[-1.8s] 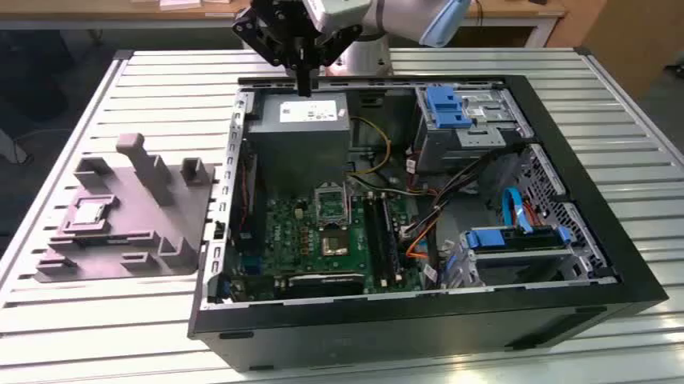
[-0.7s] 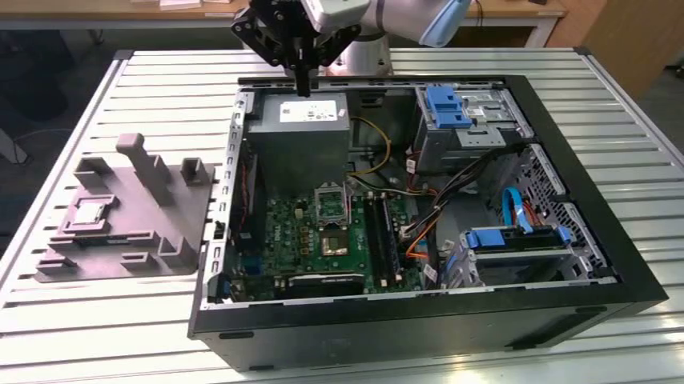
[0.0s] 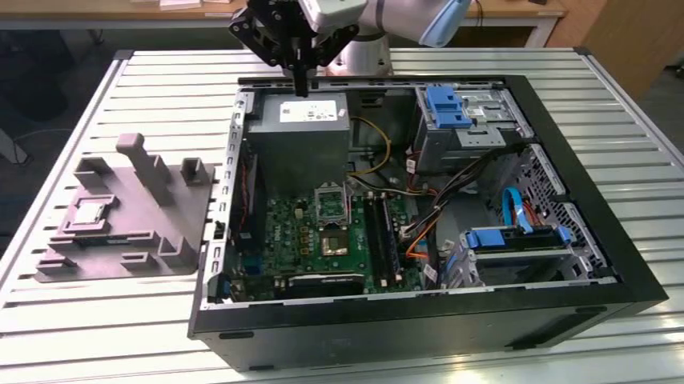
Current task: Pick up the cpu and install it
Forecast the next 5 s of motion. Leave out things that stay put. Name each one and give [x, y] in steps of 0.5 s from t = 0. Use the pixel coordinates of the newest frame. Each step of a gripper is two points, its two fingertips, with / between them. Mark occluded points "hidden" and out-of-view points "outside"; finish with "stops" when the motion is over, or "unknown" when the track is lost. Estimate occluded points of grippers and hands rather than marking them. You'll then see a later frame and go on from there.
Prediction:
gripper: [305, 96]/[305, 96] [299, 98]/[299, 98] [298, 98]/[297, 98] [297, 99]/[296, 99] [291, 99]/[291, 99] [290, 100]/[290, 100] [289, 100]/[288, 100] [284, 101]/[283, 101] [269, 104]/[269, 104] stops

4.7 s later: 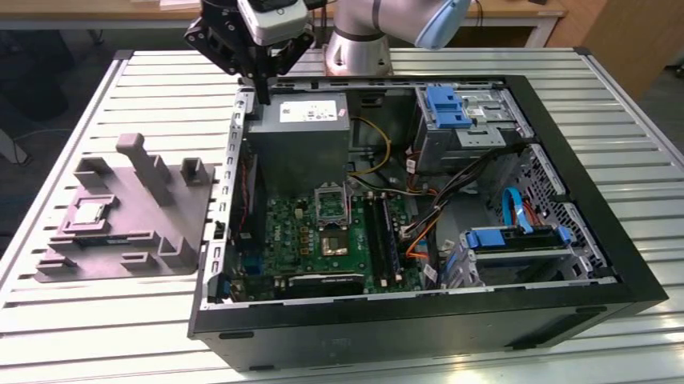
gripper: [268, 104]/[268, 104] [268, 104]/[267, 104] [263, 105]/[262, 105] [262, 106]/[261, 106] [258, 106]/[257, 106] [252, 107]/[251, 107] [248, 107]/[248, 107] [245, 108]/[245, 108] stops

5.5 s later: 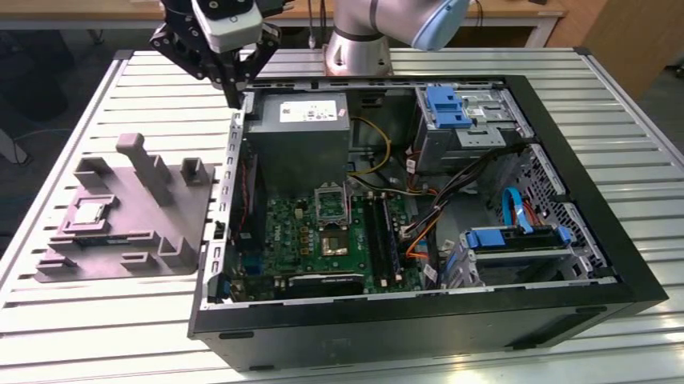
gripper: [240, 109]/[240, 109] [238, 109]/[237, 109] [236, 109]/[236, 109] [235, 109]/[235, 109] [234, 110]/[234, 110] [232, 110]/[232, 110] [227, 110]/[227, 110] [221, 111]/[220, 111] [214, 111]/[214, 111] [207, 111]/[207, 111] [202, 112]/[201, 112]

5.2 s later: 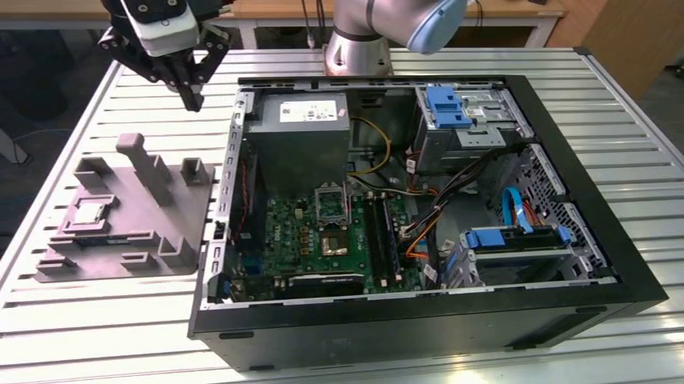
gripper: [200, 112]/[199, 112] [195, 113]/[194, 113] [188, 113]/[187, 113] [183, 114]/[183, 114] [179, 114]/[179, 114] [177, 114]/[176, 114] [175, 114]/[174, 114] [173, 115]/[172, 115] [171, 115]/[170, 115] stops

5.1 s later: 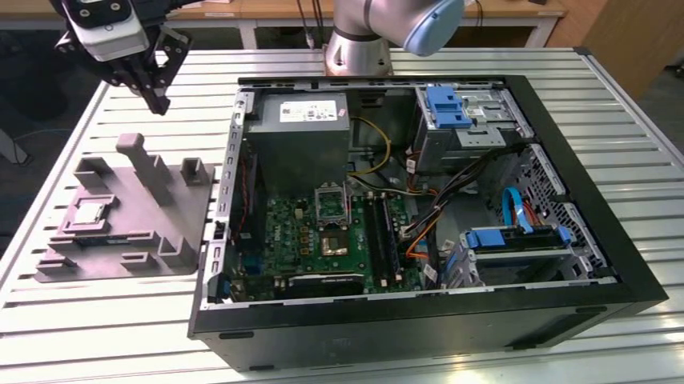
gripper: [165, 116]/[165, 116] [163, 116]/[163, 116] [161, 116]/[161, 116] [160, 116]/[159, 116] [158, 117]/[158, 117] [156, 117]/[156, 117] [152, 118]/[151, 118] [147, 118]/[146, 118] [144, 118]/[143, 119] stops

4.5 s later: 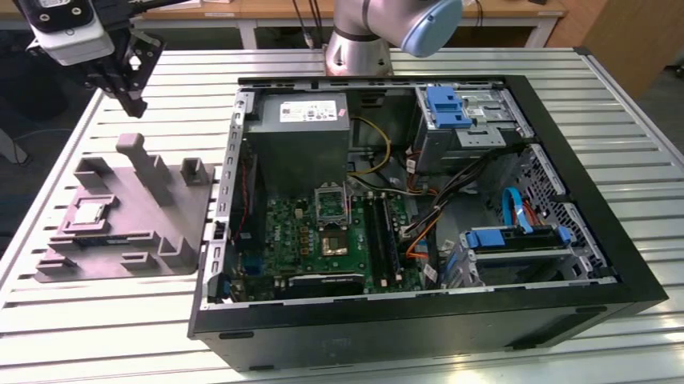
gripper: [142, 119]/[141, 119] [140, 119]/[139, 119] [139, 119]/[138, 119] [138, 120]/[137, 120] [136, 120]/[136, 120] [134, 120]/[134, 120] [131, 120]/[131, 120] [129, 121]/[128, 121] [126, 121]/[125, 121] stops

